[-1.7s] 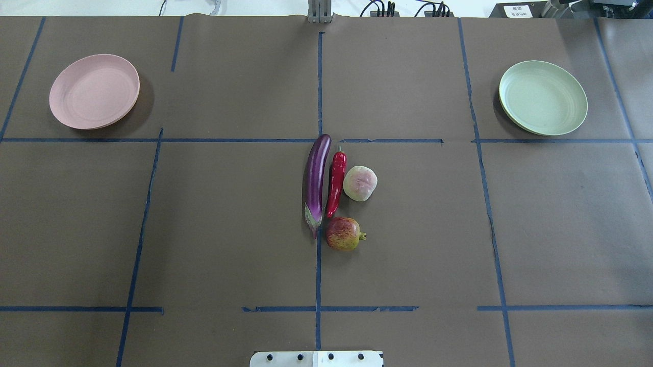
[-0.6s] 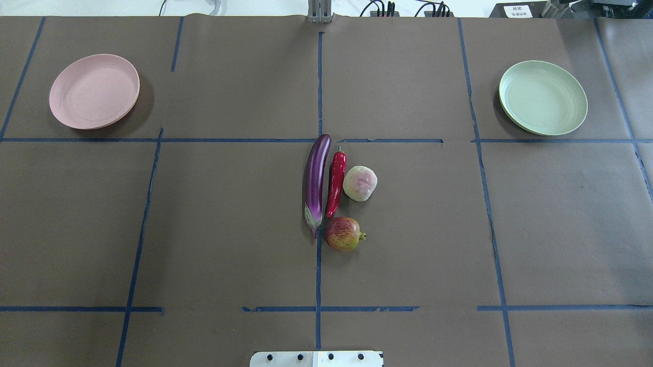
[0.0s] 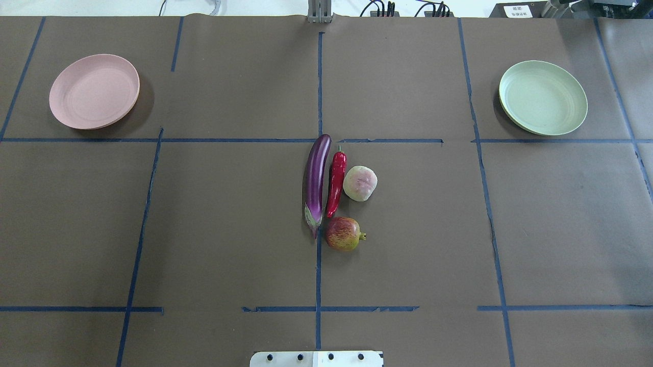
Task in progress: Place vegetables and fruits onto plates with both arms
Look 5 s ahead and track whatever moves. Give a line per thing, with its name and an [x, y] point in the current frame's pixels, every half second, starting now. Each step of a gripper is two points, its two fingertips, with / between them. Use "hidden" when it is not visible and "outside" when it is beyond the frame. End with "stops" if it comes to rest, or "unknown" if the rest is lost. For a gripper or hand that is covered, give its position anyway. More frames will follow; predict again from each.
pale peach: [359, 183] [359, 183] [359, 183] [359, 183] [359, 183] [359, 183] [357, 183] [357, 181] [377, 165] [460, 119] [541, 82]
robot's right gripper: outside [649, 170]/outside [556, 162]/[590, 162] [450, 167]/[486, 169] [368, 168]/[406, 175] [349, 177]/[387, 183] [345, 179]/[382, 185] [341, 177]/[374, 182] [361, 160]/[394, 166] [441, 114]/[475, 115] [529, 81]/[563, 77]

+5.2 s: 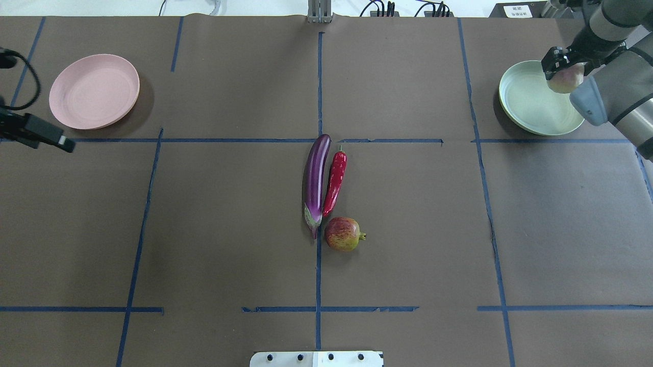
purple eggplant: [316, 183] [316, 183] [316, 183] [316, 183] [315, 181] [313, 172] [282, 152] [199, 112] [136, 87] [105, 85] [74, 84]
pale peach: [565, 75] [578, 84] [574, 92] [570, 97] stops
robot's left gripper: [40, 144]/[73, 148] [174, 159]/[209, 162] [258, 166]/[294, 170] [294, 172]/[327, 176] [303, 174]/[331, 178] [307, 177]/[321, 179] [286, 142]/[298, 142] [192, 104]/[204, 102] [111, 77]/[123, 77] [74, 74]/[86, 75] [56, 67]/[91, 71]
robot's right gripper: [549, 78]/[582, 74] [565, 85]/[597, 81] [554, 90]/[589, 86] [545, 84]/[580, 79] [541, 85]/[575, 82] [540, 86]/[574, 86] [518, 106]/[553, 113] [450, 158]/[488, 172] [403, 187]/[441, 203] [385, 201]/[422, 217] [354, 224]/[392, 242]

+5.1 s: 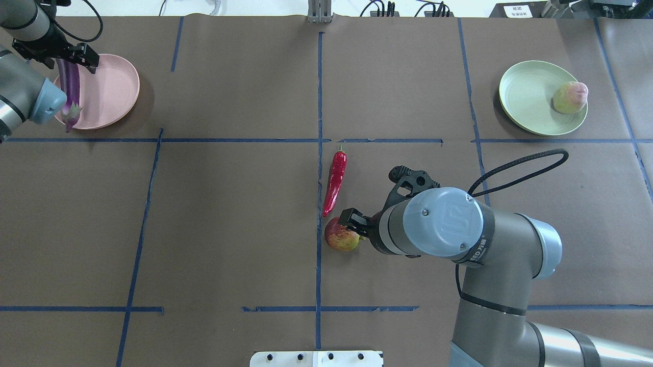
red-green pomegranate: [344, 233] [344, 233] [344, 233] [344, 233] [343, 233] [353, 223] [410, 183] [467, 143] [514, 105] [530, 90] [540, 85]
robot's left gripper: [55, 66]/[92, 71] [54, 65]/[93, 69] [55, 64]/[93, 68] [55, 65]/[94, 69] [55, 65]/[94, 69] [57, 66]/[96, 69] [109, 79]/[145, 73] [185, 106]/[220, 98] [246, 125]/[282, 120] [288, 143]/[325, 142] [315, 154]/[350, 156]
robot's right gripper: [350, 227]/[389, 245] [329, 229]/[366, 245] [325, 227]/[363, 241] [326, 227]/[363, 241] [322, 226]/[358, 239] [329, 224]/[360, 235] [370, 209]/[403, 218] [442, 149]/[477, 153] [501, 101]/[534, 102] [516, 88]/[548, 89] [529, 83]/[559, 84]

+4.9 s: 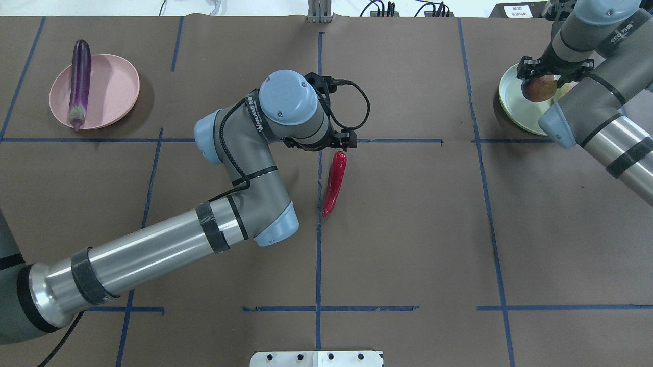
red chili pepper: [335, 182] [335, 182] [336, 180] [301, 138] [212, 97] [142, 73] [119, 74] [111, 80] [108, 88] stops
red-green pomegranate: [540, 86] [540, 84] [518, 79] stops
robot's left gripper: [312, 152]/[348, 153] [323, 168]/[355, 170] [330, 167]/[346, 169] [298, 127]/[309, 128] [207, 88]/[219, 88] [131, 59]/[144, 60] [112, 68]/[125, 69] [102, 77]/[115, 78] [68, 60]/[106, 68] [10, 65]/[47, 72] outside
robot's right gripper: [528, 83]/[558, 84] [527, 81]/[565, 81] [528, 78]/[566, 78] [536, 68]/[575, 70] [554, 86]/[593, 90] [570, 104]/[610, 108] [580, 115]/[620, 119] [583, 117]/[623, 121] [589, 121]/[630, 126] [626, 134]/outside outside

